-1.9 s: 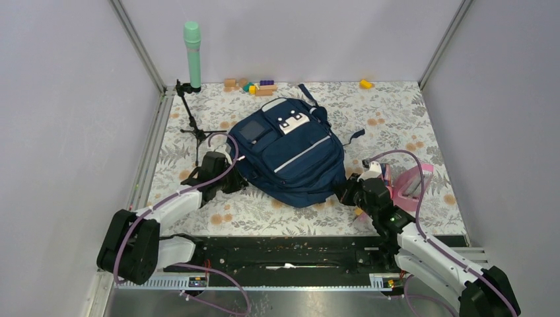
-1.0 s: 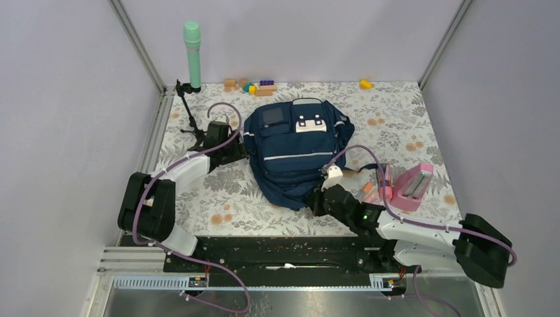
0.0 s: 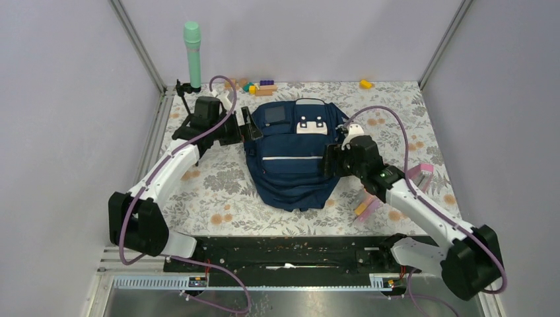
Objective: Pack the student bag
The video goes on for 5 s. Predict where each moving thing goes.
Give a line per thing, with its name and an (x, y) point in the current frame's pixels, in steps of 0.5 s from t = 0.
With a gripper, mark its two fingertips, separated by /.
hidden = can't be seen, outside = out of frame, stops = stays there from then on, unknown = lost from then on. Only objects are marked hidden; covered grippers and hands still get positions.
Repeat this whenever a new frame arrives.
navy blue backpack: (294, 152) (293, 152) (285, 156) (278, 160) (278, 160) (280, 160) (280, 157) stops
robot's left gripper: (241, 138)/(261, 134) (245, 147)/(265, 143) (245, 146)/(265, 143) (238, 147)/(260, 146) (234, 153)/(255, 149) (251, 155)/(252, 154) (249, 143)/(250, 143) stops
robot's right gripper: (319, 165)/(338, 162) (317, 159)/(328, 159) (305, 167)/(305, 167) (310, 158)/(322, 157) (317, 154)/(328, 149) (311, 154)/(320, 145) (315, 159)/(322, 146) (319, 160)/(326, 146) (319, 160)/(325, 147) (317, 158)/(318, 157) (319, 160)/(319, 160)

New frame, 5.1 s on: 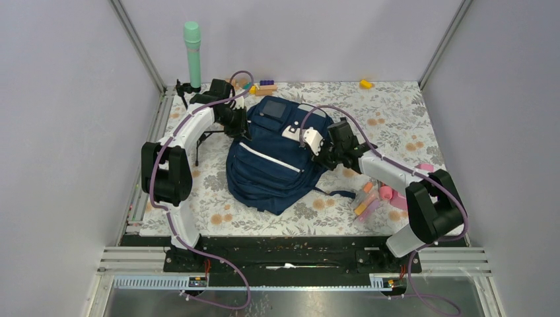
navy blue backpack: (279, 154) (279, 154) (280, 154) (282, 156) (283, 158) (283, 158) (284, 161) (284, 161) (274, 160) (264, 160) (263, 160)
robot's left gripper: (249, 139)/(250, 139) (249, 138)/(250, 138) (250, 138)/(251, 137) (251, 138)/(252, 138) (252, 139)/(253, 139) (253, 140)/(254, 139) (253, 142)/(254, 142) (252, 141)/(253, 141) (239, 141)/(240, 141) (228, 148)/(229, 147) (228, 152)/(229, 151)
robot's right gripper: (318, 161)/(318, 161) (317, 167)/(317, 167) (320, 168)/(320, 168) (320, 174)/(320, 174) (325, 175)/(325, 175) (327, 177)/(327, 177) (315, 191)/(315, 191) (298, 208)/(298, 208) (279, 207)/(279, 207) (281, 201)/(281, 201) (280, 202)/(280, 202)

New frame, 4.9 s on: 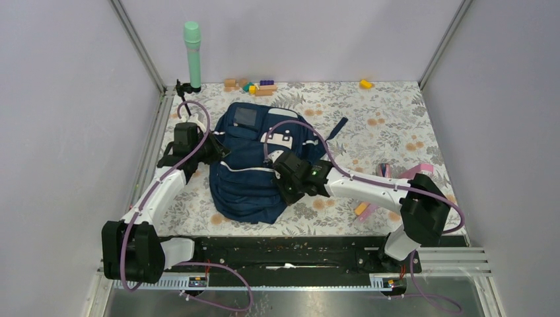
robot's left gripper: (228, 151)/(229, 151) (228, 152)/(229, 151) (228, 152)/(229, 151) (227, 150)/(228, 149) (220, 151)/(235, 143) (231, 143)/(254, 149) (262, 169)/(276, 191) (262, 176)/(275, 200) (261, 187)/(269, 200) (255, 187)/(264, 201) (251, 178)/(258, 186)
robot's right gripper: (284, 200)/(284, 200) (261, 203)/(261, 203) (256, 202)/(256, 202) (240, 200)/(240, 200) (230, 203)/(235, 190) (282, 171)/(300, 160) (291, 177)/(309, 178) (300, 172)/(318, 174) (300, 172)/(318, 175) stops

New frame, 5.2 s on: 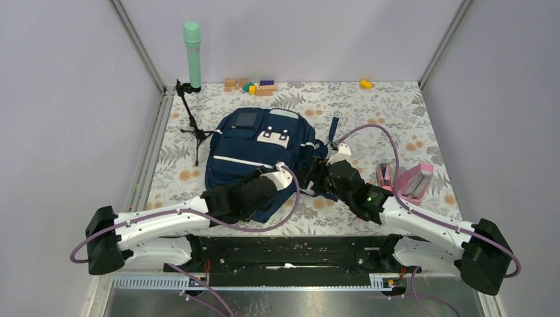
pink-capped tube of pens: (385, 180) (385, 180) (385, 180) (385, 180) (385, 180) (385, 180) (385, 180) (384, 181) (377, 178) (363, 169) (348, 160)
robot's left gripper: (252, 174)/(257, 180) (255, 174)/(255, 174) (253, 171)/(262, 181) (244, 161)/(263, 179) (250, 161)/(251, 161) stops
robot's right gripper: (294, 175)/(310, 177) (281, 171)/(294, 175) (274, 161)/(274, 161) (276, 156)/(276, 156) (289, 150)/(306, 152) (351, 162)/(374, 167) (372, 171)/(393, 178) (373, 169)/(391, 174) (371, 175)/(389, 180) (381, 170)/(394, 173) (370, 146)/(384, 148)

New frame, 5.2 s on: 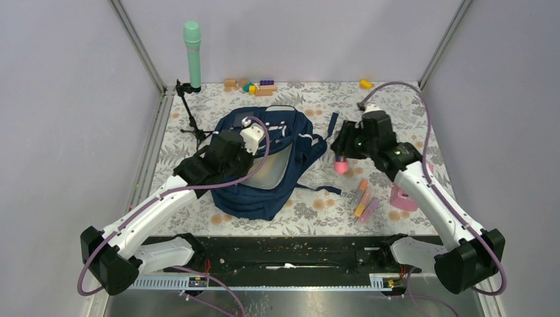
pink-capped tube of pens: (341, 156) (285, 179) (271, 172) (272, 164) (267, 161) (275, 167) (302, 178) hidden (298, 184) (298, 184) (302, 181)
robot's left gripper: (252, 163)/(252, 163) (252, 163)/(252, 163) (252, 162)/(252, 163) (252, 161)/(252, 161) (252, 162)/(253, 162) (269, 172)/(269, 172) (285, 170)/(305, 185) (239, 158)/(262, 169) (231, 161)/(255, 171) (231, 161)/(255, 172) (253, 176)/(270, 192)
robot's right gripper: (331, 147)/(344, 148) (268, 173)/(278, 176) (264, 160)/(274, 166) (264, 151)/(275, 156) (270, 153)/(288, 156) (295, 163)/(316, 160) (307, 185)/(325, 177) (278, 215)/(292, 204) (265, 206)/(280, 200) (278, 201)/(281, 200) (284, 198)/(284, 198)

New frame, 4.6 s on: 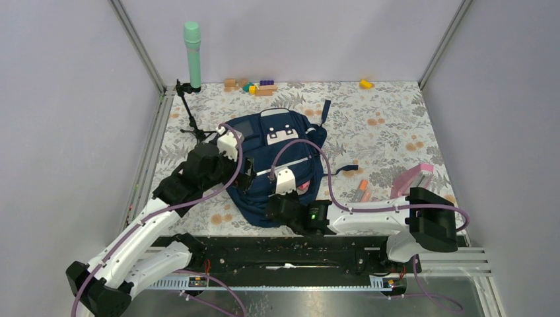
robot's left gripper: (232, 162)/(256, 174) (257, 179)/(273, 197) (271, 191)/(281, 210) (278, 185)/(286, 200) (285, 192)/(285, 193) (281, 190)/(281, 190) (266, 187)/(267, 187) (271, 161)/(291, 182) (285, 162)/(302, 183) (296, 175)/(296, 176) (287, 180)/(287, 181)
robot's right gripper: (279, 200)/(280, 200) (285, 198)/(285, 198) (289, 200)/(290, 200) (292, 201)/(293, 200) (296, 197)/(296, 197) (309, 188)/(309, 187) (310, 180)/(310, 180) stops

